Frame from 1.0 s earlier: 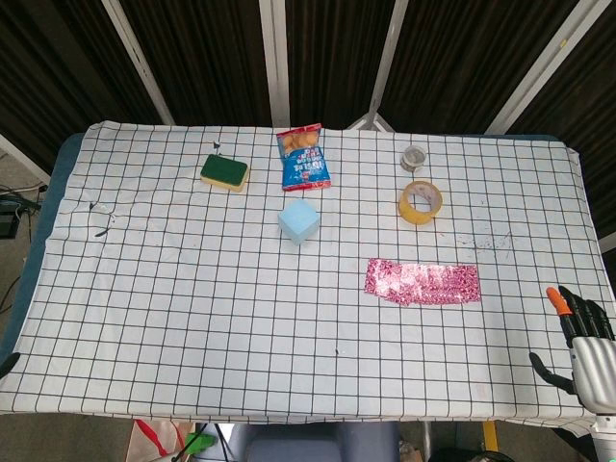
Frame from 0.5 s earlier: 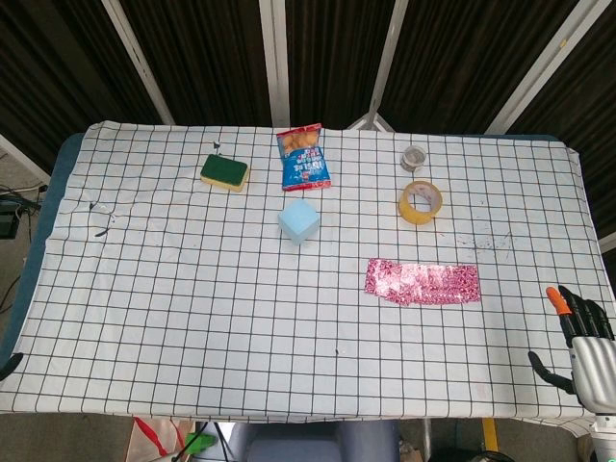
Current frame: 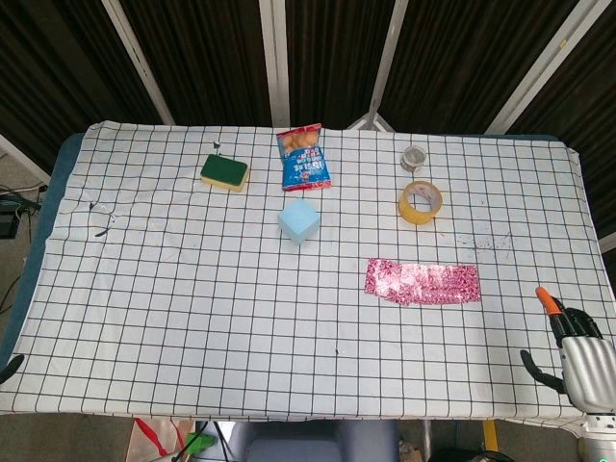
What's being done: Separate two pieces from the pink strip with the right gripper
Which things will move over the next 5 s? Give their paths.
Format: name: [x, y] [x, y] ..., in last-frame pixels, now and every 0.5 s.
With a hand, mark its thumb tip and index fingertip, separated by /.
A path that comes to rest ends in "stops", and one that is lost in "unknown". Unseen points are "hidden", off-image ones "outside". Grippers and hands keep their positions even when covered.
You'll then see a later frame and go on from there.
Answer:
pink patterned card: [379, 277] [379, 277] [379, 277] [379, 277] [379, 277] [379, 277] [379, 277] [378, 278] [371, 282] [352, 288] [333, 298]
right robot hand: [523, 351]/[539, 289] [512, 334]/[502, 282] [472, 330]/[450, 288] [435, 320]/[410, 284] [398, 308]/[372, 276] [398, 303]/[376, 273] [398, 305]/[376, 279] [393, 307]/[372, 280] [385, 311]/[363, 281] [369, 316]/[346, 288] [348, 322]/[325, 299]

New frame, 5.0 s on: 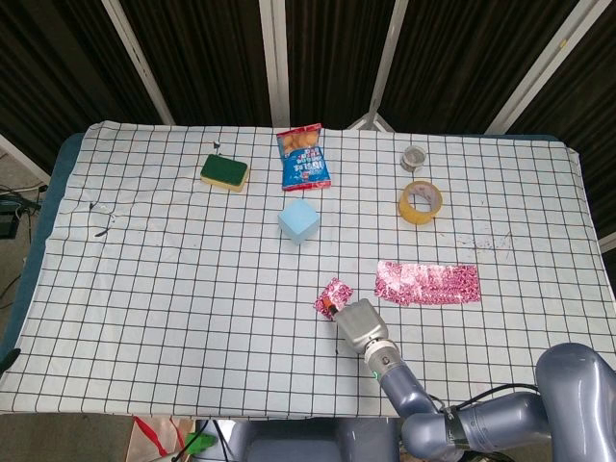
pink patterned card: [389, 280] [389, 280] [389, 280] [389, 280] [390, 286] [388, 296] [391, 312] [395, 331] [395, 340] stops
right robot hand: [348, 322]/[325, 299] [371, 306]/[346, 275] [398, 302]/[377, 274] [405, 304]/[386, 278] [405, 311]/[387, 284] [403, 322]/[383, 295] [407, 337]/[385, 309] [414, 357]/[392, 330] [426, 365]/[404, 334] [479, 328]/[471, 281] [529, 332]/[530, 280]

